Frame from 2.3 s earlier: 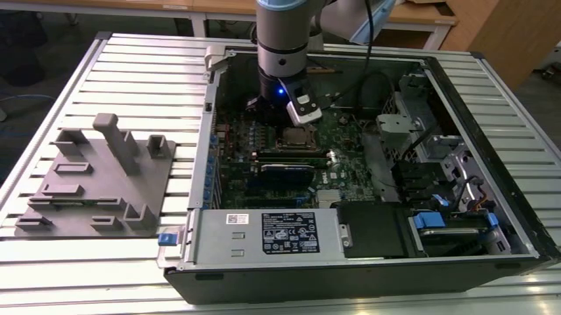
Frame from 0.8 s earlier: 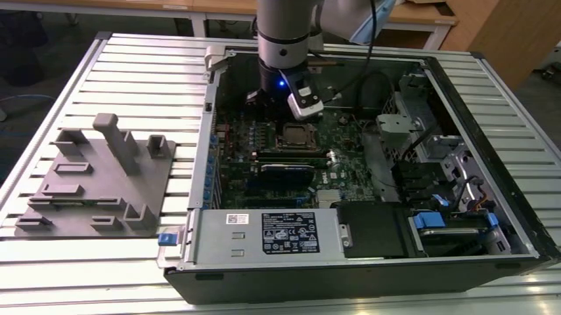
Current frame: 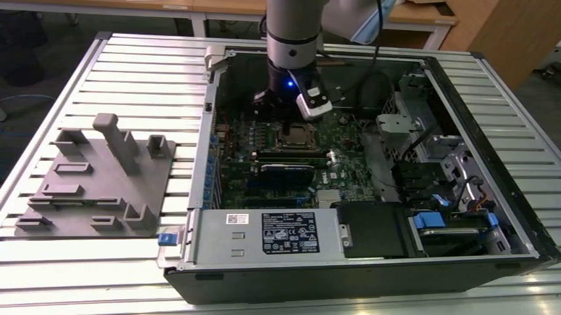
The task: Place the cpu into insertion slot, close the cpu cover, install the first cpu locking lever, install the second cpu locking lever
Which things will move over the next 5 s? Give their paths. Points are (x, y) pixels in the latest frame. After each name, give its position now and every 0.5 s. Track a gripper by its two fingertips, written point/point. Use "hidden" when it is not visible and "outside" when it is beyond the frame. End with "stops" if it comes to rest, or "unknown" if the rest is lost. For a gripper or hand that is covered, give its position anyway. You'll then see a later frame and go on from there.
gripper: (286, 135)/(286, 135) (292, 136)/(292, 136) (294, 135)/(294, 135) stops

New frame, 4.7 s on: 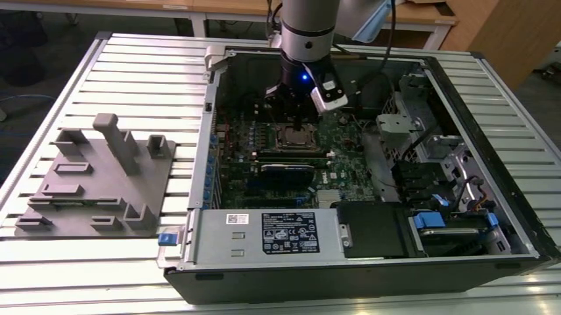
gripper: (297, 132)/(296, 132) (297, 132)/(296, 132) (297, 133)/(297, 133) (297, 133)/(297, 133) (297, 133)/(297, 133) (298, 132)/(297, 132) (298, 131)/(298, 131) (297, 131)/(297, 130) (291, 130)/(291, 130) (285, 130)/(285, 130) (281, 130)/(281, 130)

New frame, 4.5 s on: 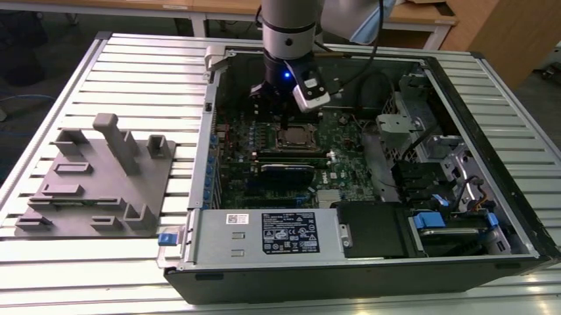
gripper: (285, 130)/(285, 130) (281, 130)/(281, 130) (281, 129)/(281, 129) (282, 126)/(281, 126) (282, 123)/(282, 123) (281, 123)/(280, 123) (276, 123)/(276, 123) (271, 123)/(271, 123) (271, 121)/(271, 121) stops

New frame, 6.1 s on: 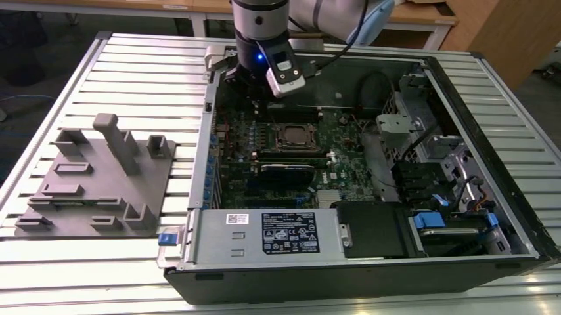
gripper: (265, 117)/(265, 117) (265, 116)/(265, 116) (264, 115)/(264, 115) (263, 113)/(263, 113) (262, 113)/(262, 113) (262, 113)/(262, 112) (261, 112)/(261, 112) (261, 108)/(260, 108) stops

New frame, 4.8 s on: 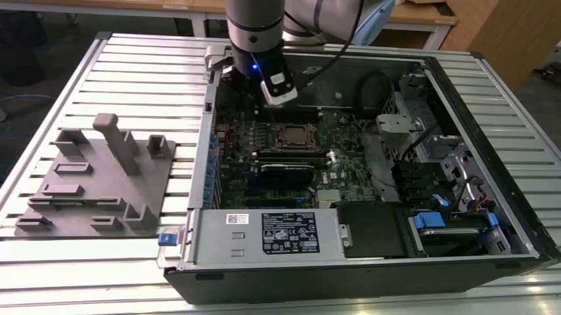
metal cpu locking lever: (272, 115) (275, 114) (279, 114) (282, 113) (285, 114) (288, 116) stops
gripper: (261, 107)/(260, 107) (263, 107)/(263, 107) (269, 108)/(268, 108) (275, 108)/(275, 108) (281, 108)/(280, 108) (282, 108)/(282, 108) (282, 111)/(282, 111) stops

